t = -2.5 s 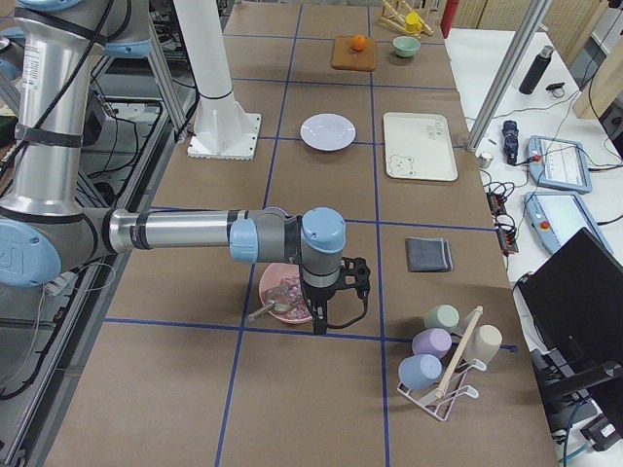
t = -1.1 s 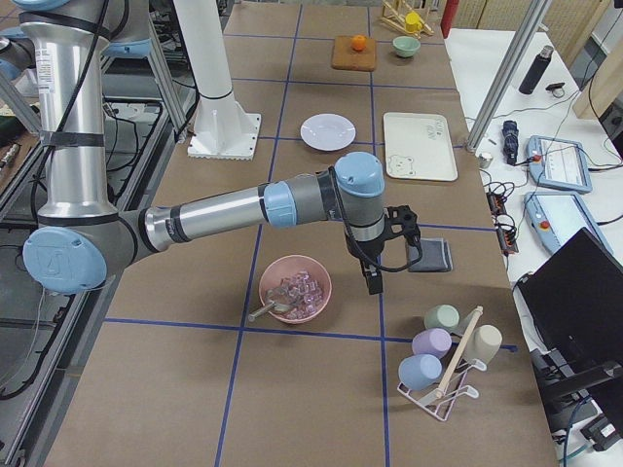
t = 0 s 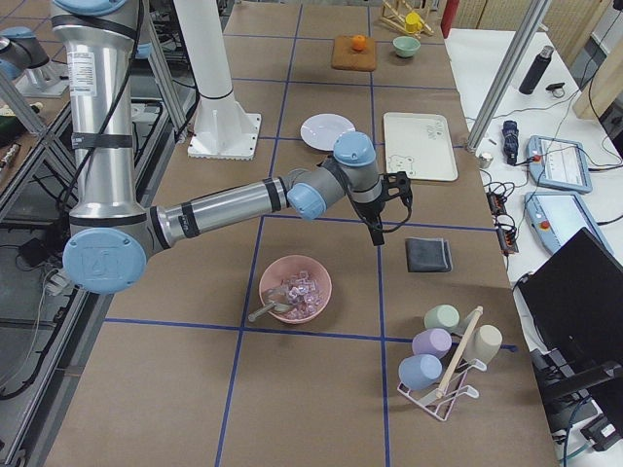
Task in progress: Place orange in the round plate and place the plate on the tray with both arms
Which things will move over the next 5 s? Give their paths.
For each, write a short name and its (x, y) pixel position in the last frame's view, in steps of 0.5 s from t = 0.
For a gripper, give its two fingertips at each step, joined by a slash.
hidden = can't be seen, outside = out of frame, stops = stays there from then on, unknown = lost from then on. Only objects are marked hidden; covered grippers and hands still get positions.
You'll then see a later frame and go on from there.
orange: (358, 43) (358, 43) (358, 43) (361, 43) (365, 42) (364, 49) (356, 72) (351, 86) hidden hidden hidden
robot's left gripper: outside/(366, 4) (365, 23)/(360, 30) (361, 36)/(356, 45) (358, 43)/(353, 51) (360, 46)/(356, 52) (368, 45)/(364, 50) (361, 65)/(360, 70) (341, 98)/(342, 107) (332, 123)/(332, 133) (327, 129)/(326, 140) (340, 112)/(338, 125)
robot's right gripper: (374, 217)/(380, 244) (363, 192)/(363, 218) (359, 191)/(360, 216) (358, 193)/(359, 218) (358, 193)/(359, 218) (358, 192)/(359, 217) (359, 187)/(360, 213) (359, 186)/(360, 212) (359, 186)/(359, 211) (359, 186)/(360, 211) (361, 175)/(361, 200)

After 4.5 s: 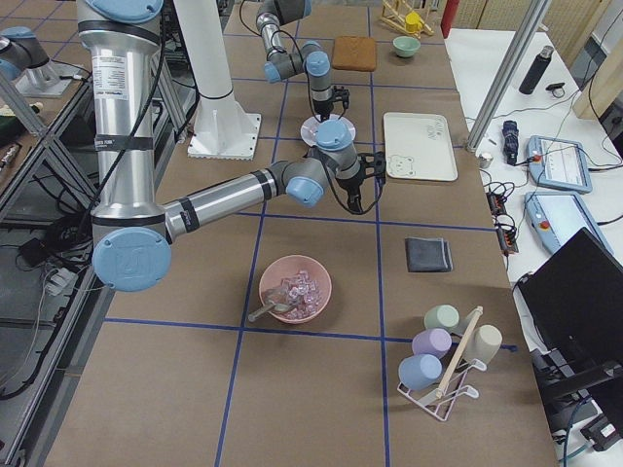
robot's left gripper: (327, 129)/(327, 140) (342, 109)/(340, 121) (376, 61)/(368, 73) (385, 17)/(377, 27) outside/(372, 2) outside/(364, 1) outside/(360, 2) stops
robot's right gripper: (359, 185)/(360, 211) (361, 173)/(361, 199) (360, 157)/(355, 182) (358, 143)/(351, 168) (352, 130)/(345, 154) (331, 125)/(322, 147) (314, 131)/(303, 150) (311, 132)/(300, 149) (313, 137)/(306, 147) (319, 139)/(314, 147) (320, 144)/(316, 149)

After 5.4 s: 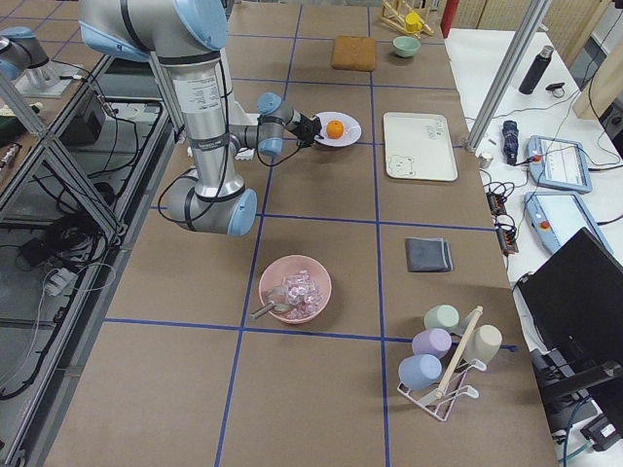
orange: (335, 129) (338, 125) (355, 116) (375, 110) (400, 118) (424, 127) (430, 131) (431, 134) stops
white round plate: (334, 128) (337, 125) (352, 115) (371, 109) (395, 117) (419, 125) (424, 130) (424, 134) (424, 138) stops
robot's right gripper: (322, 139)/(320, 144) (326, 126)/(325, 128) (339, 116)/(338, 117) (356, 110)/(356, 111) (385, 118)/(384, 119) (406, 125)/(405, 125) (414, 131)/(412, 132) (413, 124)/(405, 134) (399, 121)/(386, 140) (394, 133)/(384, 153) (397, 180)/(396, 201)

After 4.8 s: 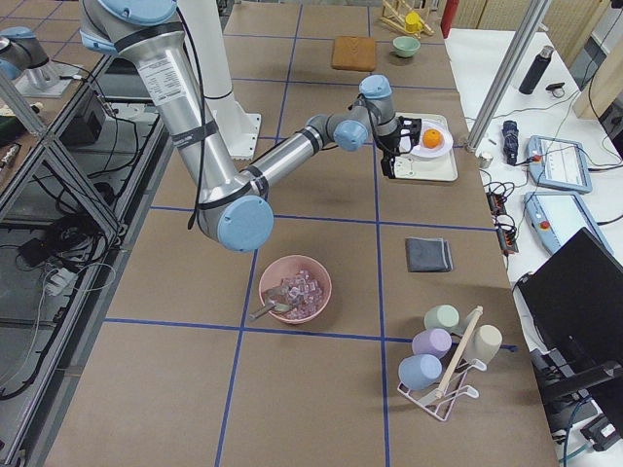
robot's right gripper: (397, 158)/(392, 179) (389, 232)/(395, 257) (363, 280)/(376, 310) (354, 283)/(365, 313) (345, 291)/(355, 322) (343, 290)/(352, 322) stops

